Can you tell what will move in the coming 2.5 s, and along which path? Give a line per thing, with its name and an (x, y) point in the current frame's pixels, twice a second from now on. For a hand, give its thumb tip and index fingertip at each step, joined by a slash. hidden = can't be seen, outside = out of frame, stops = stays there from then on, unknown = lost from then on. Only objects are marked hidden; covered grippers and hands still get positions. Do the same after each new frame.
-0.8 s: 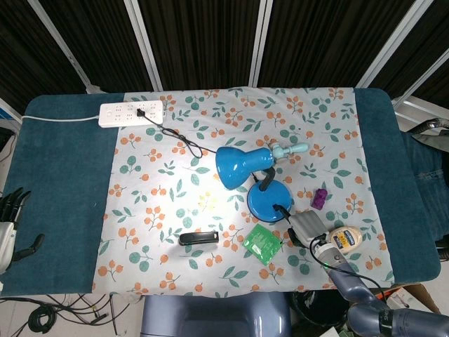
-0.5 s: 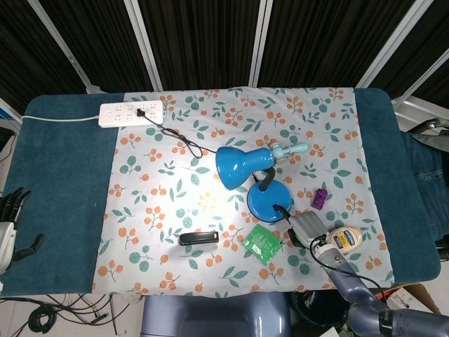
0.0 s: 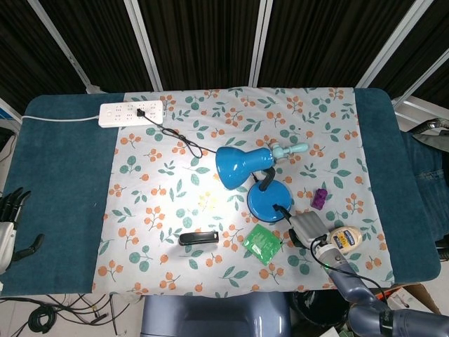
right robot hand: (290, 230)/(274, 206) (289, 230)/(274, 206) (288, 230)/(274, 206) (288, 229)/(274, 206) (289, 228)/(274, 206) (296, 221)/(285, 191)

